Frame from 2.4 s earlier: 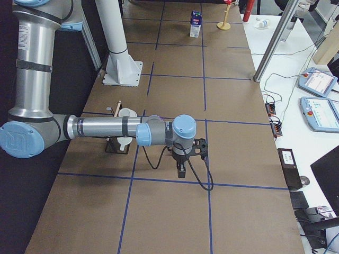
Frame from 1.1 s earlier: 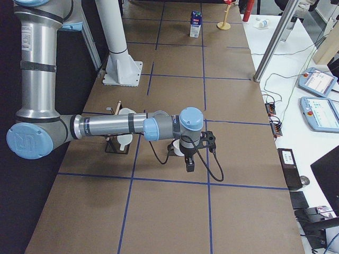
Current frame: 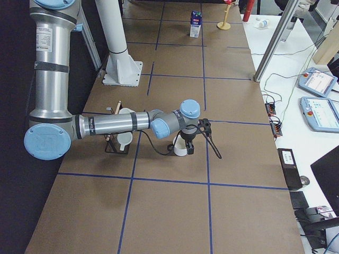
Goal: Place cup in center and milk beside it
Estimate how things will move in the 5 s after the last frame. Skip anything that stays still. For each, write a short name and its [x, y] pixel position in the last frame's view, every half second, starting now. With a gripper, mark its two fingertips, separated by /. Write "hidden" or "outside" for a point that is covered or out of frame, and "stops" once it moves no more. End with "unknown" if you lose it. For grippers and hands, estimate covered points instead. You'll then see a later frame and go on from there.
white cup with dark handle: [179, 147] [179, 147] [179, 147] [182, 137] [189, 116] [197, 94] [196, 85] [194, 76] stops
left gripper: [191, 153]/[189, 149] [189, 155]/[188, 150] [188, 156]/[186, 151] [190, 145]/[188, 141] [195, 123]/[195, 119] [200, 100]/[201, 97] [197, 90]/[198, 87] [193, 80]/[195, 78] [194, 81]/[195, 78] [197, 80]/[198, 77] [203, 89]/[205, 86]

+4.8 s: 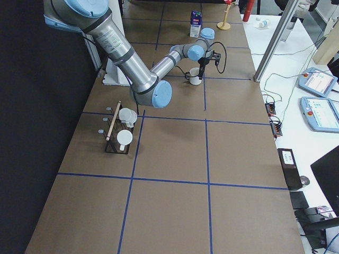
blue and white milk carton: [195, 24] [195, 24] [195, 24] [195, 24] [195, 24] [195, 24] [195, 24] [197, 25] [201, 28] [203, 39] [201, 52]
left gripper: [200, 79]/[201, 76] [207, 102]/[209, 99] [213, 126]/[217, 123] [213, 142]/[218, 139] [206, 150]/[210, 148] [204, 152]/[209, 150] stops
right gripper: outside outside outside outside [201, 11]/[201, 9] [200, 13]/[200, 10] [198, 15]/[198, 12] [198, 18]/[198, 14] [203, 20]/[203, 17] [206, 31]/[206, 27] [203, 44]/[203, 40]

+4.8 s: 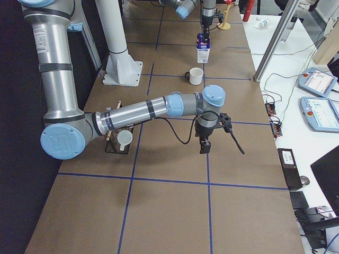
blue and white milk carton: [203, 49] [198, 55] [195, 60] stops
left gripper: [203, 153]/[207, 151] [203, 154]/[207, 152] [202, 155]/[206, 152] [200, 157]/[204, 154] [198, 159]/[201, 155] [193, 165]/[194, 161] [185, 172]/[186, 167] [180, 177]/[180, 172] stops
right gripper: [206, 40]/[206, 37] [201, 48]/[201, 45] [198, 49]/[198, 46] [200, 37]/[200, 34] [202, 24]/[202, 21] outside outside outside outside outside outside

